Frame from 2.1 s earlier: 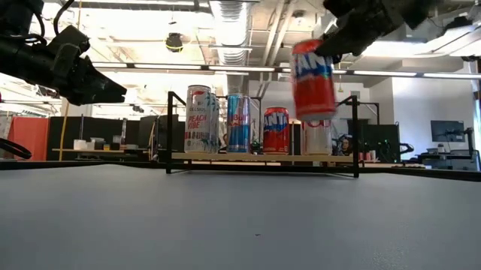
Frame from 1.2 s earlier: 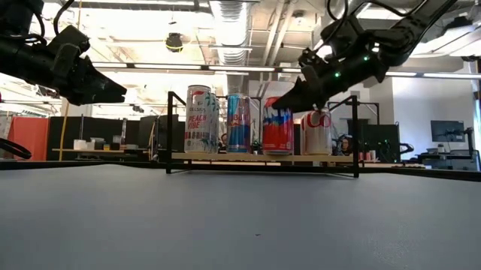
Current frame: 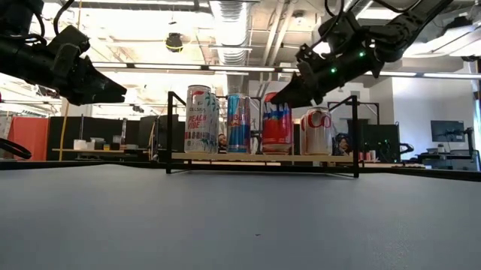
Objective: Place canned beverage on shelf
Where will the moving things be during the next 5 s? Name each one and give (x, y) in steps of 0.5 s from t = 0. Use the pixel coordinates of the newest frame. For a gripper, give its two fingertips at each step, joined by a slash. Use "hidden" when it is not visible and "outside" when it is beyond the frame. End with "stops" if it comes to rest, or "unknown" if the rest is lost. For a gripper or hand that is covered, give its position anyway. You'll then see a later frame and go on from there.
robot's right gripper: (273, 100)/(279, 105) (274, 105)/(282, 109) (273, 103)/(281, 106) (266, 90)/(275, 93) (282, 83)/(284, 86) (287, 113)/(287, 113) (282, 127)/(282, 127) (284, 130)/(284, 130) (286, 134)/(286, 134) (290, 132)/(290, 132) (286, 127)/(286, 127)

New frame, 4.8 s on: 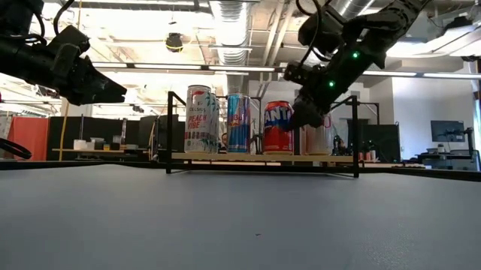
robot's left gripper: (124, 99)/(125, 93) (124, 99)/(125, 93) (124, 99)/(125, 93) (124, 99)/(125, 93) (124, 102)/(125, 84) (122, 35)/outside outside outside outside outside outside
robot's right gripper: (286, 129)/(286, 129) (295, 133)/(295, 133) (296, 118)/(296, 118) (369, 59)/(369, 59) outside outside (374, 7)/(374, 7) (379, 23)/(379, 23) (385, 42)/(385, 42) stops

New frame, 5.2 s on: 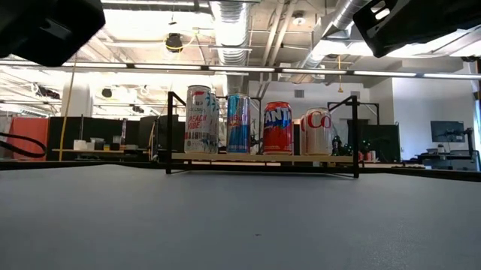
silver Diet Coke can: hidden hidden (54, 149) (90, 154) (108, 156) (152, 134) (210, 81) (250, 26) (236, 9) (243, 15) (281, 55)
robot's left gripper: outside outside (55, 178)/outside (73, 183)/outside (133, 171)/(11, 199) (130, 172)/(40, 193) (253, 91)/(243, 100) (250, 43)/(259, 27) (236, 15)/(249, 1) stops
robot's right gripper: (385, 41)/(385, 41) (384, 40)/(384, 40) (384, 40)/(384, 40) (384, 41)/(384, 41) (384, 41)/(384, 41) (385, 41)/(385, 41) (402, 4)/(402, 4) (312, 13)/(309, 18) (290, 3)/(286, 27) outside outside

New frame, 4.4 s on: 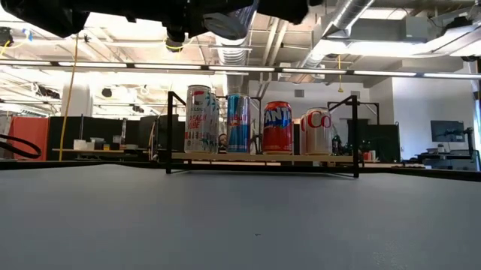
silver Diet Coke can: (236, 7) (273, 47) (311, 88) (348, 128) (346, 134) (344, 140) (344, 140) (344, 140) (344, 140) (344, 140) (351, 140)
robot's left gripper: (237, 13)/outside (239, 11)/outside (223, 29)/(236, 27) (212, 74)/(217, 72) (212, 77)/(218, 74) (211, 79)/(216, 77) (211, 79)/(216, 77) (210, 84)/(212, 83) stops
robot's right gripper: outside/(248, 5) outside (286, 12)/(277, 26) (336, 124)/(325, 127) (328, 121)/(319, 128) (324, 49)/(330, 74) (339, 65)/(344, 89) (334, 77)/(342, 87) (352, 100)/(354, 104) (349, 113)/(348, 116) (356, 112)/(349, 112)

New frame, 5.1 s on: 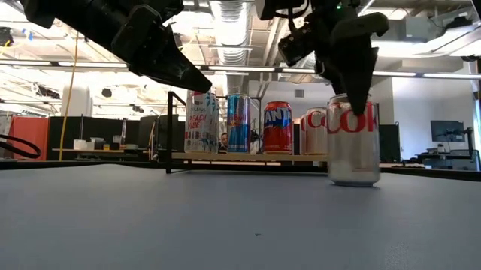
silver Diet Coke can: (353, 140) (341, 125) (333, 118) (330, 122) (327, 126) (326, 127) (324, 127) (325, 127) (328, 127) stops
robot's left gripper: (209, 87)/(210, 86) (207, 87)/(214, 82) (204, 89)/(216, 79) (202, 93)/(216, 78) (202, 93)/(217, 78) (202, 93)/(217, 78) (200, 96)/(215, 82) stops
robot's right gripper: (361, 111)/(352, 111) (351, 86)/(346, 90) (342, 99)/(337, 101) (339, 104)/(335, 105) (335, 107)/(332, 107) (331, 110)/(328, 111) stops

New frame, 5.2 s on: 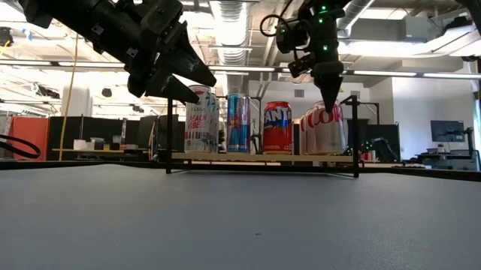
robot's left gripper: (200, 96)/(215, 82) (199, 98)/(213, 85) (199, 98)/(213, 85) (199, 98)/(213, 84) (218, 33)/(223, 11) outside (144, 29)/(133, 10) (135, 79)/(123, 65) (131, 99)/(119, 91) (134, 87)/(125, 77) (103, 81)/(120, 66)
robot's right gripper: (332, 111)/(331, 109) (333, 111)/(331, 108) (323, 97)/(323, 96) (316, 69)/(313, 74) (329, 25)/(321, 40) outside/(357, 0) (354, 8)/(352, 10) (378, 53)/(378, 53) (378, 74)/(378, 74) (394, 129)/(394, 129) (402, 144)/(402, 144)

